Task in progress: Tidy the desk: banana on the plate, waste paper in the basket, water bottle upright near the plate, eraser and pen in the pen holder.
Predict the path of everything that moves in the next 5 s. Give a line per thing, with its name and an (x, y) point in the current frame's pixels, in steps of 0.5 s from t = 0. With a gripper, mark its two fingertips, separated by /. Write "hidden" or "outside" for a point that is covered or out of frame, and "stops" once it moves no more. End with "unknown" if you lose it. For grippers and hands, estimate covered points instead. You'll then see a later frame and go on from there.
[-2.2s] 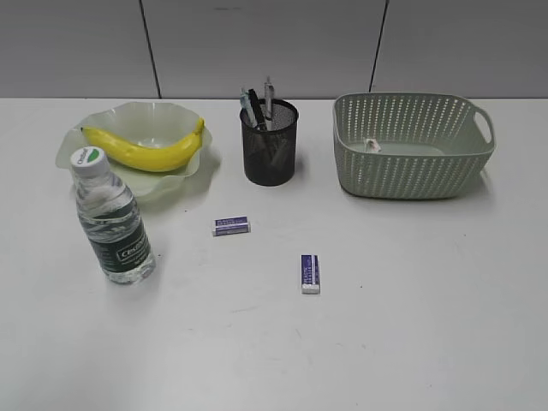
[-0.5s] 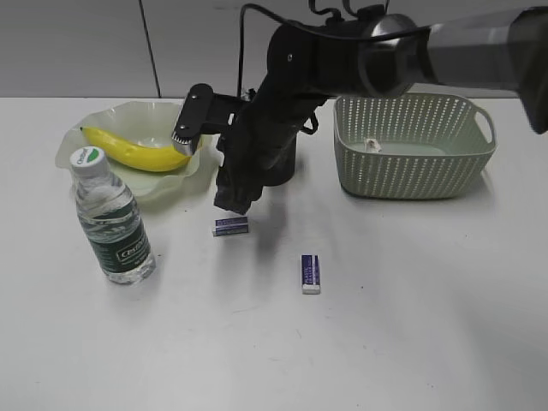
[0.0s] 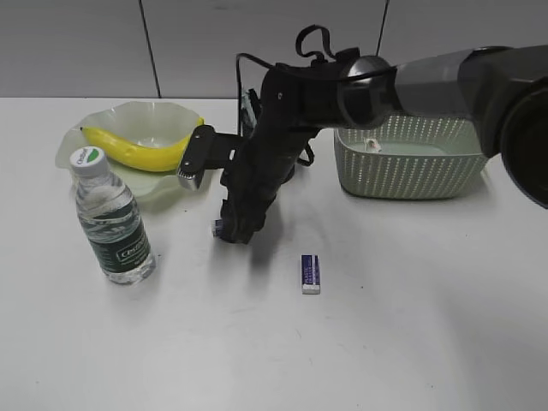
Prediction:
blue and white eraser: (230, 227) (232, 203) (266, 100) (278, 110) hidden hidden hidden hidden hidden hidden hidden
robot's left gripper: outside outside outside outside outside outside outside outside (129, 240)/(145, 250) (294, 224)/(315, 229) (295, 254)/(331, 265)
robot's right gripper: (230, 236)/(234, 216) (238, 230)/(241, 219) (260, 87)/(269, 79) (271, 105)/(284, 95) (286, 90)/(311, 72) (392, 144)/(428, 125) outside outside stops

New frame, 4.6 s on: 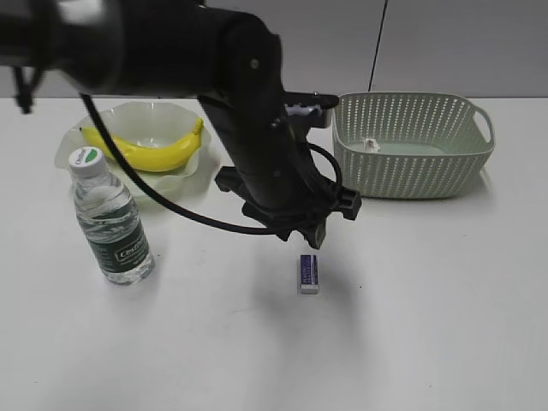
blue and white eraser: (310, 274) (310, 274) (309, 273) (287, 159) (265, 113) (271, 117) hidden hidden hidden hidden hidden
robot's left gripper: (291, 230)/(316, 236) (294, 258)/(330, 269) (303, 271)/(317, 276) (290, 158)/(304, 163) (269, 93)/(282, 92) (271, 105)/(285, 106) (245, 80)/(273, 82) outside outside outside outside

